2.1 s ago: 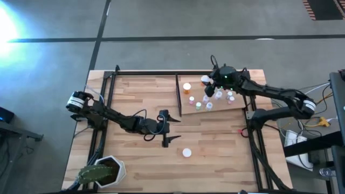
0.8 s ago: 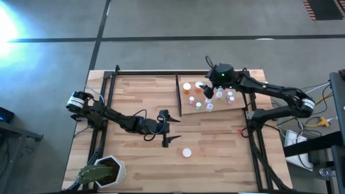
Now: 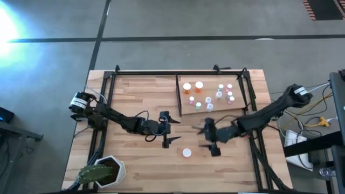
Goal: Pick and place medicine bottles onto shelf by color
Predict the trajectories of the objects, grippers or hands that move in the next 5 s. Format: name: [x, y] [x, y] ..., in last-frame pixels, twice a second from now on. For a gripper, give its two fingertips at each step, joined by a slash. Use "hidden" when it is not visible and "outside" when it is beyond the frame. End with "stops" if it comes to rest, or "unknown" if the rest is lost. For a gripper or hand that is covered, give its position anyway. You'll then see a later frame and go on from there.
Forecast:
orange pill bottle with white cap: [187, 153] [187, 153] [188, 149] [193, 131] [201, 106] [210, 80] [209, 84] [211, 86] stops
robot's left gripper: [181, 123]/[182, 136] [181, 123]/[182, 136] [181, 123]/[182, 136] [181, 123]/[182, 136] [181, 123]/[182, 136] [181, 123]/[182, 136] [181, 123]/[182, 136] [181, 123]/[182, 136] [180, 117]/[183, 129] [182, 122]/[184, 131] [190, 123]/[190, 123]
robot's right gripper: [199, 144]/[198, 133] [190, 157]/[187, 146] [187, 158]/[184, 149] [188, 153]/[186, 145] [203, 93]/[207, 88] [207, 80]/[212, 76] [207, 84]/[211, 80] [208, 86]/[213, 81] [208, 86]/[213, 80] [205, 121]/[206, 116] [209, 142]/[209, 140]

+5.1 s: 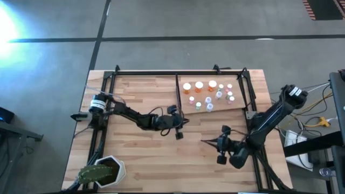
orange pill bottle with white cap: [198, 87] [199, 85] [200, 80] [199, 79] [199, 79] [199, 79] [199, 77] stops
orange pill bottle with white cap: [212, 86] [212, 84] [213, 81] [213, 80] [213, 80] [213, 79] [212, 77] stops
wooden shelf with black frame: [212, 95] [212, 93] [212, 89] [211, 89] [211, 89] [211, 88] [211, 86] stops
robot's left gripper: [190, 120]/[190, 120] [186, 108]/[186, 109] [182, 100]/[182, 100] [185, 110]/[185, 110] [185, 114]/[185, 114] [185, 114]/[185, 114] [185, 114]/[185, 114] [183, 113]/[183, 113] [180, 102]/[180, 103] [180, 94]/[180, 94] [181, 103]/[181, 103]
robot's right gripper: [209, 143]/[209, 141] [209, 144]/[209, 142] [210, 141]/[210, 140] [230, 120]/[231, 119] [229, 112]/[230, 111] [229, 108]/[230, 107] [227, 104]/[227, 103] [223, 105]/[223, 104] [215, 117]/[216, 116] [215, 121]/[215, 120] [210, 129]/[211, 128]

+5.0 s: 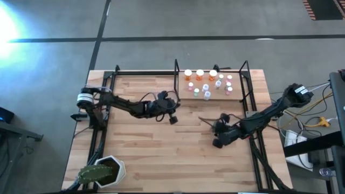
robot's left gripper: [181, 103]/[181, 103] [178, 110]/[178, 110] [161, 105]/[161, 105] [145, 102]/[145, 102] [144, 112]/[144, 112] [139, 112]/[139, 112] [136, 111]/[136, 111] [138, 113]/[138, 113] stops
robot's right gripper: [210, 129]/[211, 128] [210, 132]/[210, 132] [217, 127]/[217, 127] [219, 127]/[219, 127] [219, 127]/[219, 127] [218, 128]/[218, 128] [218, 128]/[218, 128] [217, 125]/[217, 125] [218, 121]/[218, 121] stops

